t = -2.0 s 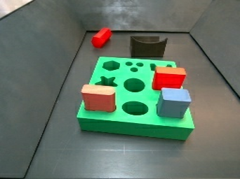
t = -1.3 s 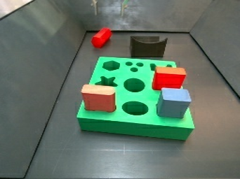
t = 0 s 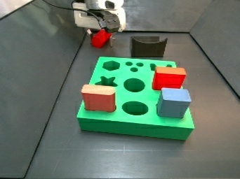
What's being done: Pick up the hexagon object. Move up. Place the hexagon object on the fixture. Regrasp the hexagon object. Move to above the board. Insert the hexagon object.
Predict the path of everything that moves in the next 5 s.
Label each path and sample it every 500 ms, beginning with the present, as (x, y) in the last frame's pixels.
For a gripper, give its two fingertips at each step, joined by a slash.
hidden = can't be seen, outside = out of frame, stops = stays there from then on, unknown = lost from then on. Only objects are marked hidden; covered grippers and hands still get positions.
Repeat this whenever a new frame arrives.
red hexagonal peg: (102, 38) (102, 38) (101, 38) (100, 33) (99, 25) (97, 13) (96, 0) (98, 0) hidden hidden (125, 0)
gripper: (111, 46)/(94, 43) (105, 45)/(97, 44) (105, 45)/(97, 44) (104, 42)/(96, 41) (104, 33)/(95, 31) (103, 20)/(94, 19) (102, 4)/(92, 3) outside outside outside (132, 0)/(119, 1)

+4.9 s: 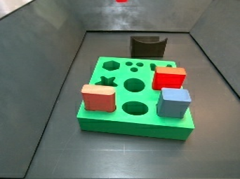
red hexagonal peg: (122, 0) (135, 0) (145, 0) (150, 8) (149, 24) (149, 35) (148, 39) stops
gripper: outside (142, 4)/(130, 5) (153, 5)/(141, 5) (158, 13)/(146, 13) (155, 35)/(145, 35) (155, 43)/(145, 43) (162, 43)/(140, 42) (166, 28)/(142, 28) (169, 12)/(144, 12) (173, 1)/outside (172, 2)/outside

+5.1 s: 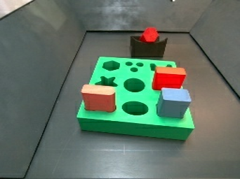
red hexagonal peg: (148, 39) (148, 39) (148, 39) (148, 39) (148, 39) (148, 39) (148, 39) (148, 39) (148, 39) (149, 33) (151, 23)
gripper: (171, 2)/outside (170, 0)/outside outside outside outside outside (161, 19)/(137, 19) (158, 34)/(136, 34) (158, 40)/(137, 40) (153, 37)/(143, 37) (158, 21)/(147, 20)

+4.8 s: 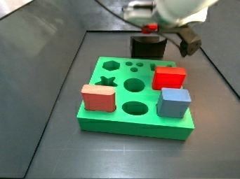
red hexagonal peg: (151, 23) hidden hidden hidden hidden hidden hidden (114, 0) (113, 0) (114, 3) (114, 14)
gripper: (156, 27)/(146, 27) (161, 9)/(150, 8) outside outside outside outside outside outside outside outside (123, 10)/(107, 8)

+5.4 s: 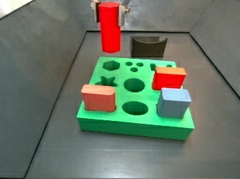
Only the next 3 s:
red hexagonal peg: (110, 27) (109, 35) (110, 43) (110, 49) (109, 51) (109, 53) (108, 55)
gripper: (119, 25)/(104, 23) (117, 34)/(103, 32) (115, 45)/(103, 43) (118, 46)/(105, 44) (116, 47)/(104, 45) (115, 50)/(103, 47) (115, 57)/(103, 54)

